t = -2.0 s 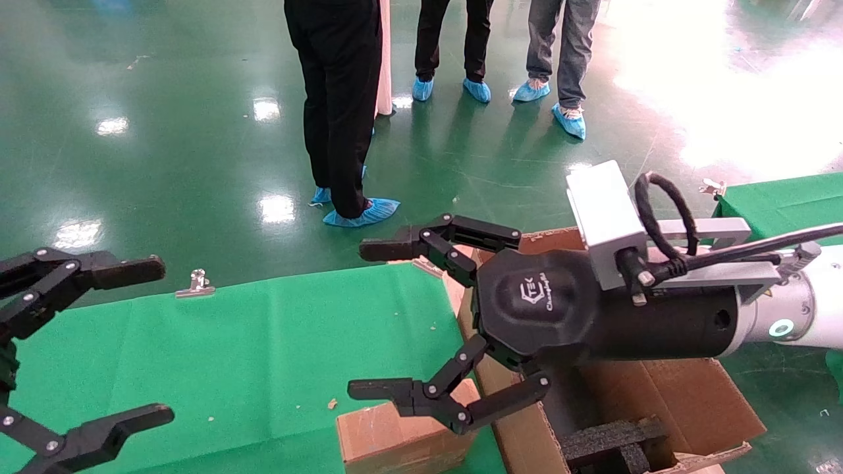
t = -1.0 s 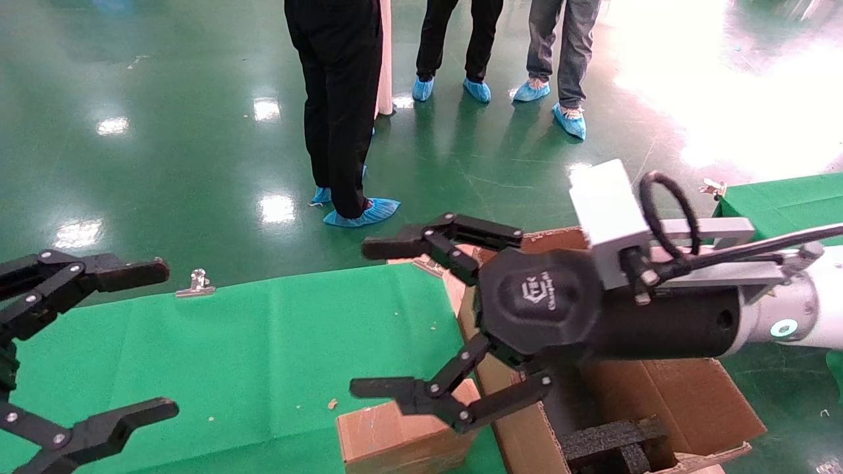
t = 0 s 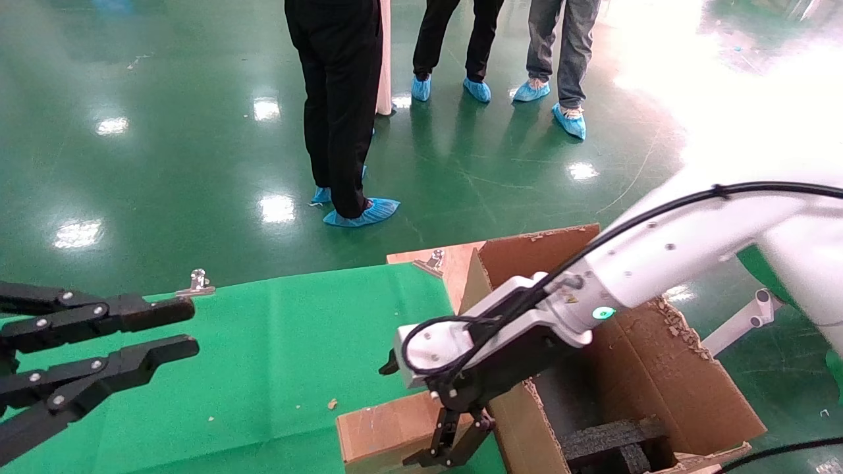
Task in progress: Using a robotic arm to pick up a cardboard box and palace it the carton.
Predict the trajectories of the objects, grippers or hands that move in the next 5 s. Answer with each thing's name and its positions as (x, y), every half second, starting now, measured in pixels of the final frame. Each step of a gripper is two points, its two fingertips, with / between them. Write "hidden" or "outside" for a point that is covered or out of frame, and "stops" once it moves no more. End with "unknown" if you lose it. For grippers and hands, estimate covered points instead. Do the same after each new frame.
small cardboard box: (408, 433) (408, 433) (408, 433) (408, 433) (409, 433) (401, 393) (432, 298) (518, 270) (616, 273) (670, 327) (673, 329)
robot's left gripper: (127, 356)/(123, 317) (129, 341)/(128, 331) (128, 343)/(127, 328) (125, 364)/(120, 311) (113, 393)/(104, 292) (101, 410)/(92, 284) stops
robot's right gripper: (406, 450)/(386, 379) (425, 448)/(399, 386) (433, 449)/(404, 390) (429, 446)/(404, 393) (422, 439)/(405, 404) (411, 407)/(404, 389) (417, 300)/(412, 284) (502, 257)/(498, 242) (630, 252)/(627, 237) (686, 303)/(684, 290) (686, 312)/(685, 302)

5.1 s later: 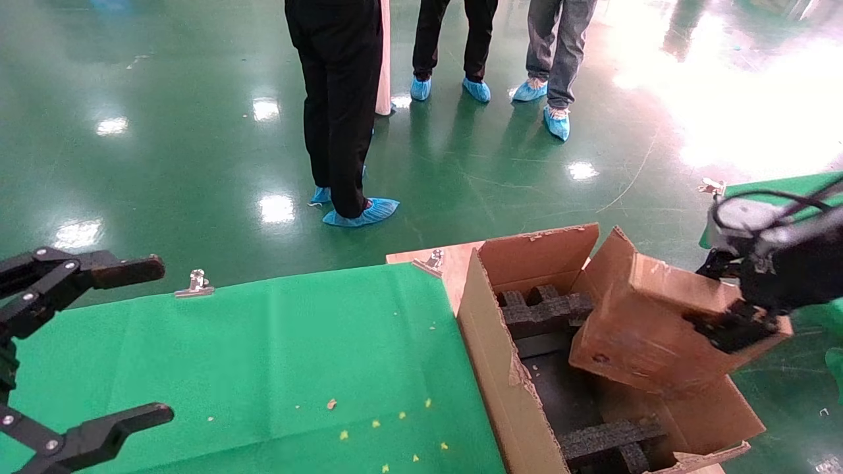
small cardboard box: (672, 328) (664, 332) (664, 326) (659, 324) (649, 329) (639, 339) (633, 355) (631, 365) (629, 371) (622, 369) (609, 369)
robot's right gripper: (681, 310)/(681, 301) (665, 303)/(672, 300) (669, 301)/(677, 299) (664, 304)/(672, 302) (651, 307)/(659, 305) (638, 322)/(646, 320) (629, 343)/(636, 341) (628, 362)/(635, 359) (627, 368)/(634, 365) (623, 367)/(636, 362) (612, 342)/(641, 331)

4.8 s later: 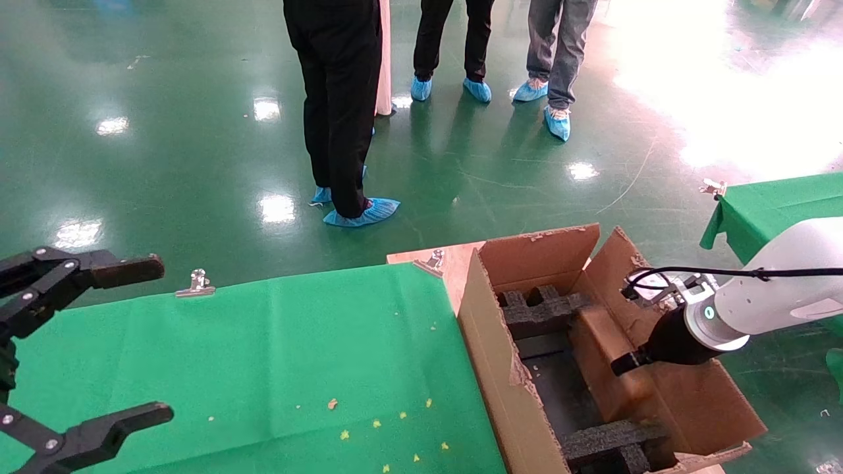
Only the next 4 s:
small cardboard box: (613, 365) (603, 375) (597, 382) stops
robot's right gripper: (619, 359)/(641, 351) (586, 296)/(621, 279) (518, 256)/(551, 225) (486, 268)/(514, 227) (453, 281)/(479, 238) (393, 312)/(413, 256) (354, 338)/(369, 264) (357, 358)/(364, 259) (374, 366)/(377, 254)

